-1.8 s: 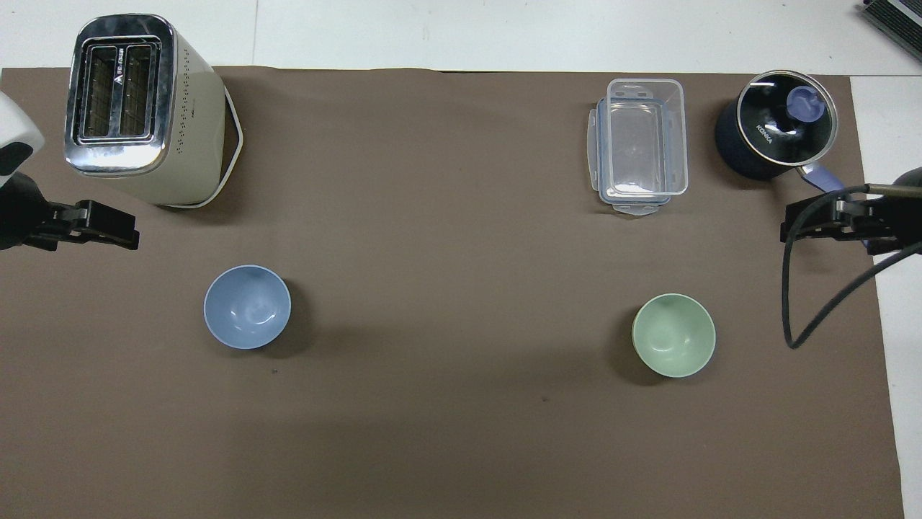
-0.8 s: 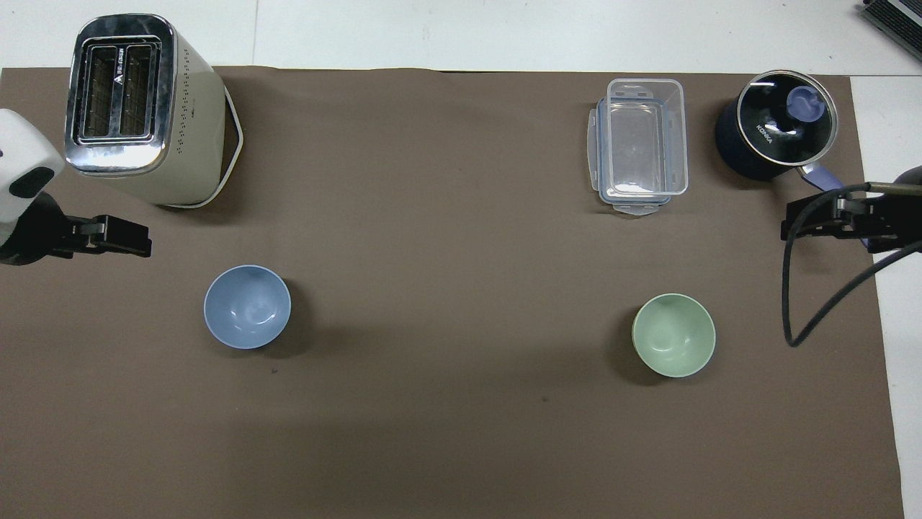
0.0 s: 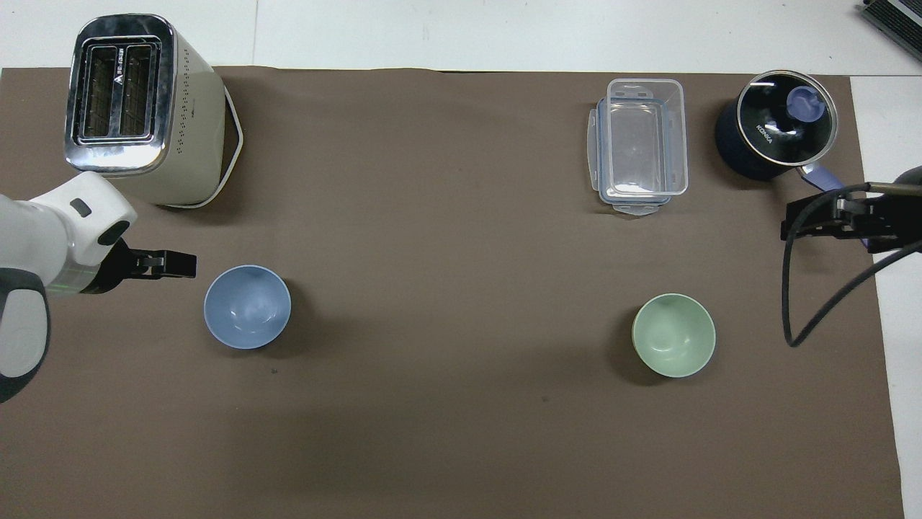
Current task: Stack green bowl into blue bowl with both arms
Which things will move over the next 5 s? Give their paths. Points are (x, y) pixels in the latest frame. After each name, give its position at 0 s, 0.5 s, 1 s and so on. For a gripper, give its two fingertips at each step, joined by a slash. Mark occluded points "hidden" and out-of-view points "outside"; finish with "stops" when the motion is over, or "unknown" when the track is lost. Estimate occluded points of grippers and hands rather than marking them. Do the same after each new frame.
blue bowl: (248, 307) (248, 307) (248, 307) (249, 307) (248, 297) (237, 278) (225, 267) (282, 280) (383, 322) (433, 353) (428, 355)
robot's left gripper: (194, 272)/(132, 273) (228, 288)/(171, 287) (244, 296)/(191, 296) (236, 300)/(220, 300) (218, 285)/(214, 285) (185, 268)/(181, 268) (200, 266)/(195, 266) (300, 284)/(296, 284) (383, 329)/(380, 328) (411, 341)/(391, 337) (370, 296)/(317, 297)
robot's right gripper: (868, 243)/(785, 232) (868, 243)/(785, 232) (862, 251)/(779, 241) (864, 251)/(782, 241) (864, 251)/(782, 241) (866, 251)/(783, 240) (867, 251)/(785, 240) (868, 251)/(785, 240) (868, 246)/(787, 234) (840, 261)/(764, 250) (781, 294)/(720, 285)

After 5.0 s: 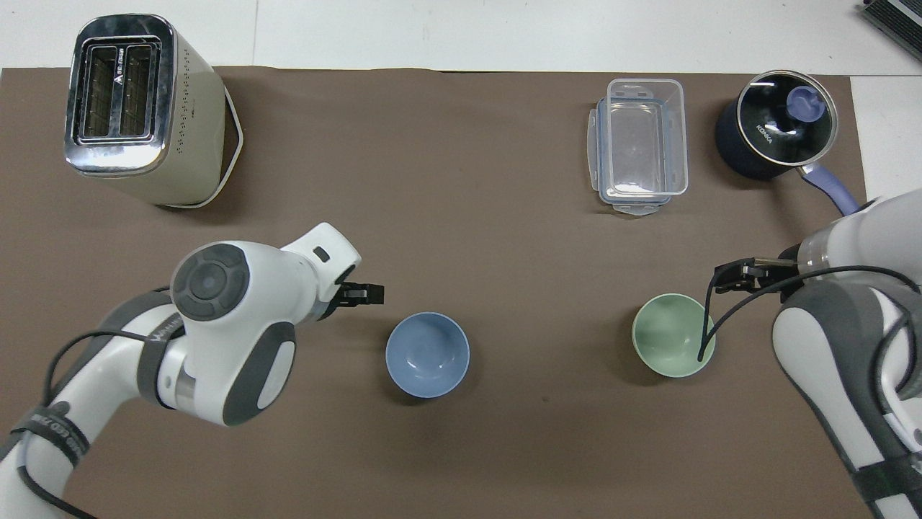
green bowl: (674, 334) (674, 334) (670, 329) (646, 324) (586, 333) (495, 348) (434, 362) (429, 355) stops
robot's left gripper: (374, 299)/(321, 299) (277, 246)/(220, 254) (151, 244)/(83, 242) (124, 245)/(50, 243) stops
robot's right gripper: (783, 292)/(722, 283) (746, 325)/(691, 318) (716, 329)/(693, 325) (686, 326)/(683, 326) (588, 337)/(586, 337) (512, 358)/(509, 358) (478, 366)/(475, 365) (475, 360)/(472, 359) (478, 354)/(462, 352) (506, 341)/(455, 337) (647, 284)/(585, 277)

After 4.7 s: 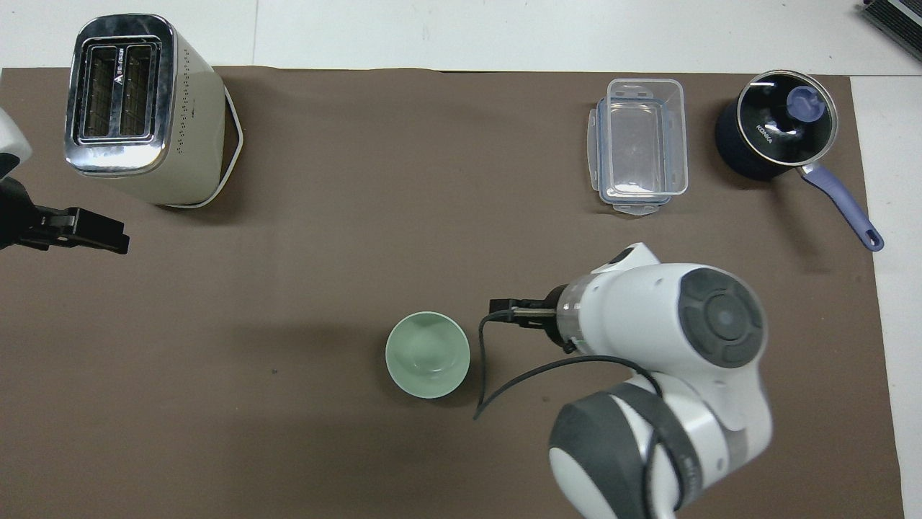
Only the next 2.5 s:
robot's right gripper: (555, 322)/(497, 317) (705, 263)/(639, 255) (831, 250)/(749, 238) (843, 235)/(757, 224) (845, 236)/(759, 225) (856, 240)/(771, 227)

